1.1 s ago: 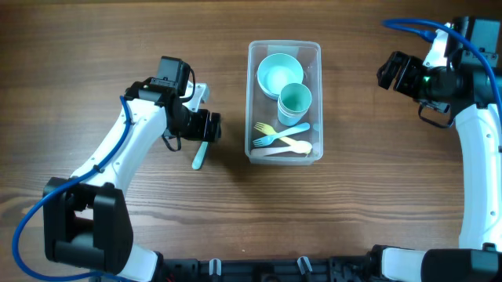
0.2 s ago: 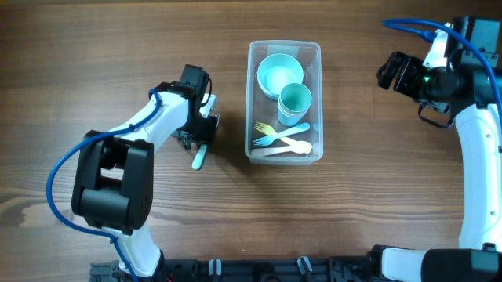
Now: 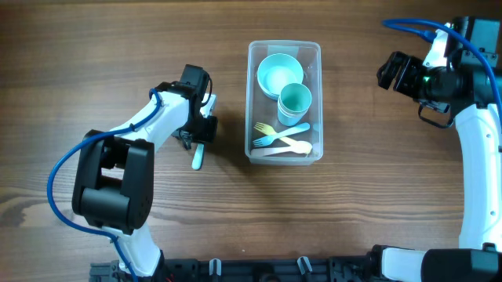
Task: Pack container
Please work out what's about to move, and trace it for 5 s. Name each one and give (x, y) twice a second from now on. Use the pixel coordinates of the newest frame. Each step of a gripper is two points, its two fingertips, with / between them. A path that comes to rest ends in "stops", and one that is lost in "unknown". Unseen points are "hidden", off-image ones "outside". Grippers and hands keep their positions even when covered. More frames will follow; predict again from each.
teal plastic fork: (202, 141) (226, 89) (271, 135) (280, 145) stops
robot's left gripper: (204, 139)/(205, 140) (231, 87)/(232, 87) (287, 132)/(288, 136) (208, 84)/(253, 108) (129, 104)/(188, 112) (121, 128)/(170, 133) (152, 173)/(190, 178) stops
robot's right gripper: (380, 73)/(419, 89) (380, 73)/(419, 89) (380, 72)/(419, 88) (380, 72)/(419, 88) (380, 72)/(419, 88) (380, 72)/(419, 88) (380, 72)/(419, 88) (380, 72)/(419, 88) (388, 93)/(438, 97) (352, 156)/(391, 154) (353, 153)/(390, 154)

